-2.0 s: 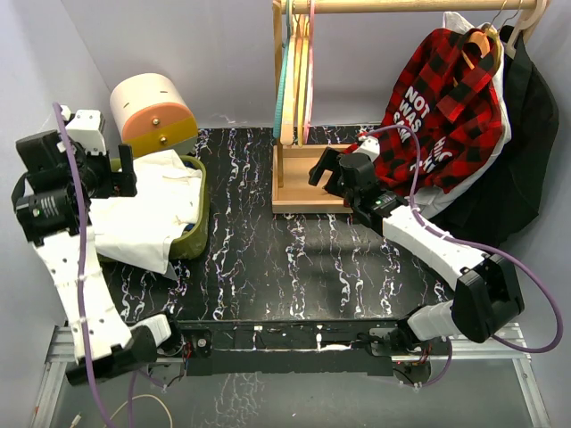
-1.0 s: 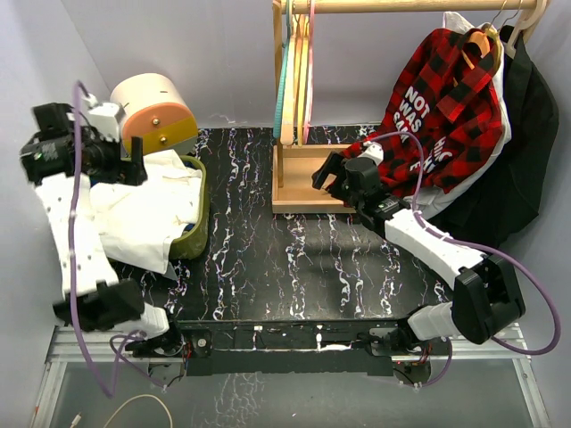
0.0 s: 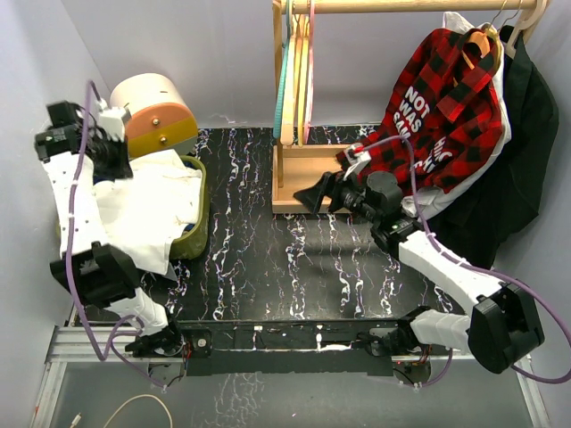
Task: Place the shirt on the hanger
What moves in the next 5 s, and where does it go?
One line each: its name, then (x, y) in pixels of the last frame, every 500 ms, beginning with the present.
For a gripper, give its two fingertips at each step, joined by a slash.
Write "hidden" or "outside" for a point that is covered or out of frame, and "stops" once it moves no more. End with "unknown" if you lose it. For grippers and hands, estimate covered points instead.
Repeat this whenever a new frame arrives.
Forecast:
white shirt: (145, 209) (145, 209) (145, 209) (145, 209) (145, 206) (142, 205) (139, 197) (151, 171) (178, 149) (195, 139) (211, 177)
robot's left gripper: (132, 175)/(133, 175) (97, 175)/(133, 181) (122, 200)/(127, 199) (130, 190)/(131, 190) (116, 169)/(117, 170) (119, 164)/(121, 165) (115, 148)/(116, 149) (100, 115)/(102, 116) (125, 83)/(126, 84) (123, 67)/(125, 69) (128, 73)/(130, 75)
robot's right gripper: (294, 194)/(314, 187) (254, 224)/(267, 200) (256, 223)/(268, 197) (255, 225)/(266, 199) (203, 232)/(213, 202) (164, 212)/(170, 184) (161, 189)/(162, 187) (166, 105)/(167, 102) (211, 74)/(214, 70) (238, 44)/(241, 39) (271, 63)/(274, 58)

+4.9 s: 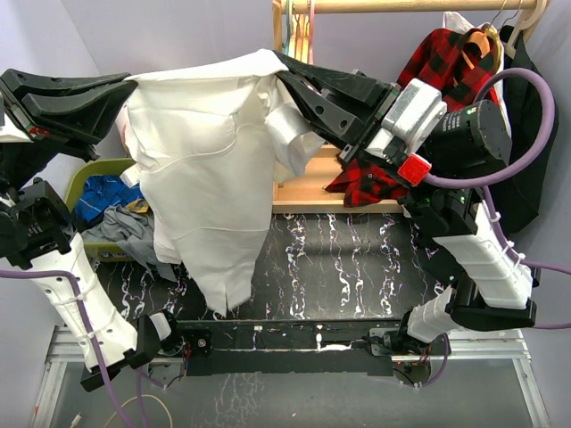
white shirt: (212, 165) (205, 224) (206, 235) (207, 235) (207, 235) (207, 235) (207, 236) (208, 238) (205, 231) stops
pink plastic hanger: (310, 73) (310, 73) (316, 72) (317, 70) (324, 73) (322, 72) (310, 68) (309, 68) (309, 70) stops
robot's left gripper: (128, 72)/(129, 74) (163, 115)/(164, 115) (165, 173)/(182, 172) (146, 161)/(180, 179) (212, 204)/(229, 235) (224, 206)/(235, 233) (232, 225)/(236, 234) (234, 202)/(235, 203) (168, 159)/(169, 160) (160, 160)/(161, 161) (159, 162)/(160, 163)
robot's right gripper: (270, 55)/(274, 50) (223, 160)/(224, 157) (231, 191)/(232, 190) (232, 175)/(234, 174) (244, 194)/(270, 186) (285, 203)/(312, 198) (299, 196)/(326, 192) (299, 206)/(326, 201) (280, 217)/(302, 209) (251, 217)/(268, 204) (263, 231)/(281, 217)

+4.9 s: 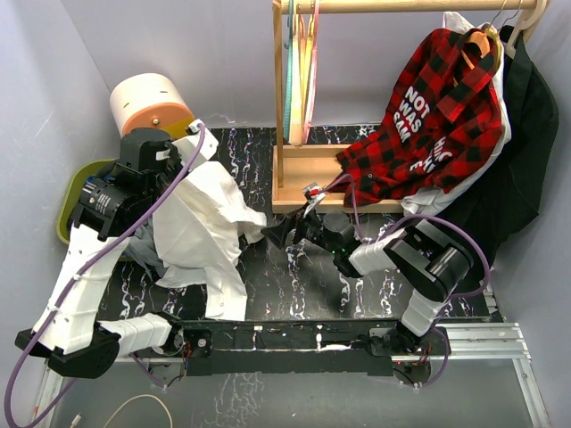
white shirt: (203, 228) (203, 228) (205, 222) (241, 184) (262, 182) (257, 223) (259, 223) stops
robot's left gripper: (159, 162)/(160, 163) (159, 164)/(160, 165) (159, 159)/(160, 161) (191, 120)/(192, 122) (182, 99)/(184, 100) (222, 170)/(223, 171) (224, 156)/(225, 157) (222, 154)/(223, 154) (200, 139)/(230, 153) (153, 128)/(189, 139) (148, 142)/(183, 154)
robot's right gripper: (261, 228)/(279, 216) (247, 226)/(266, 208) (259, 203)/(260, 201) (332, 96)/(335, 94) (364, 74)/(367, 73) (312, 205)/(314, 204) (327, 194)/(328, 194) (316, 176)/(343, 174) (348, 113)/(380, 112) (323, 86)/(352, 87) (302, 76)/(331, 79)

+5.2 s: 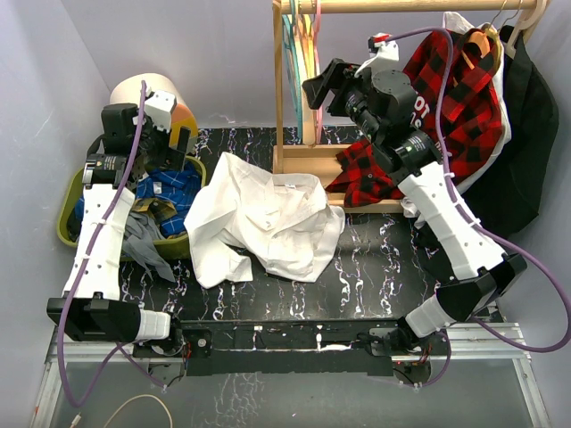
pink plastic hanger: (318, 71) (318, 71) (328, 69) (339, 67) (354, 73) (378, 104) (377, 171) (363, 194) (348, 210) (331, 227) (315, 216)
robot's left gripper: (148, 142)/(183, 154) (148, 145)/(183, 157) (147, 147)/(182, 160) (168, 157)/(199, 172) (224, 192)/(250, 208) (244, 197)/(269, 213) (258, 201)/(282, 211) (266, 193)/(276, 196) (265, 199)/(266, 200) (263, 181)/(264, 182) (264, 180)/(265, 180)
robot's right gripper: (305, 82)/(332, 85) (316, 90)/(334, 93) (328, 91)/(341, 93) (342, 86)/(345, 86) (362, 88)/(365, 88) (388, 124)/(392, 125) (388, 207)/(391, 207) (378, 218)/(380, 218) (367, 232)/(370, 231) (355, 244)/(357, 244) (341, 233)/(343, 233)

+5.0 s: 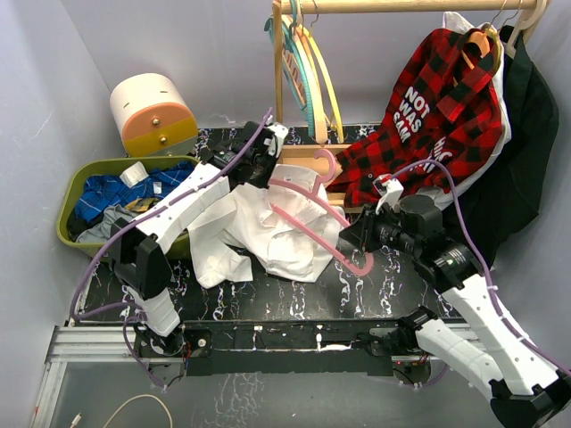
pink plastic hanger: (314, 216) (304, 209) (292, 204) (283, 197) (278, 196) (279, 202) (279, 205) (277, 206) (277, 206) (279, 210) (276, 192)
robot's left gripper: (264, 179)/(265, 180) (256, 175)/(257, 175) (258, 180)/(259, 180) (263, 183)/(264, 183) (260, 200)/(272, 211) (230, 179)/(239, 208) (256, 168)/(255, 193) (263, 177)/(258, 202) (265, 181)/(261, 200) (264, 191)/(263, 195) (264, 182)/(264, 185)
robot's right gripper: (340, 232)/(342, 232) (328, 230)/(330, 229) (315, 222)/(316, 221) (307, 214)/(308, 213) (303, 211)/(305, 211) (302, 222)/(304, 221) (300, 221)/(301, 219) (299, 221)/(301, 220) (300, 221)/(302, 219) (301, 225)/(302, 223) (306, 208)/(322, 196)

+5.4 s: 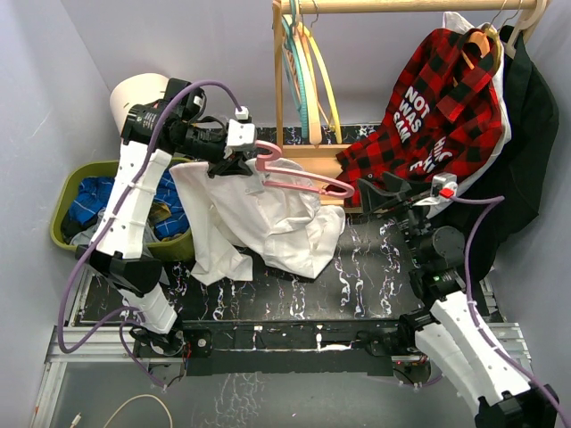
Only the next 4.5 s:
pink plastic hanger: (273, 176) (269, 171) (269, 171) (267, 173) (265, 175) (263, 177) (261, 179) (257, 178) (252, 173) (251, 167)
robot's left gripper: (253, 169)/(253, 173) (247, 166)/(247, 170) (246, 167)/(246, 171) (245, 170)/(245, 174) (244, 172)/(244, 175) (244, 173)/(244, 177) (243, 172)/(243, 176) (235, 177)/(235, 181) (230, 171)/(231, 175) (237, 162)/(238, 165)
robot's right gripper: (359, 178)/(382, 172) (333, 212)/(343, 206) (321, 193)/(324, 191) (305, 194)/(306, 196) (302, 196)/(302, 200) (301, 190)/(300, 194) (299, 191)/(299, 193) (324, 185)/(324, 185) (329, 176)/(330, 176) (284, 181)/(285, 181)

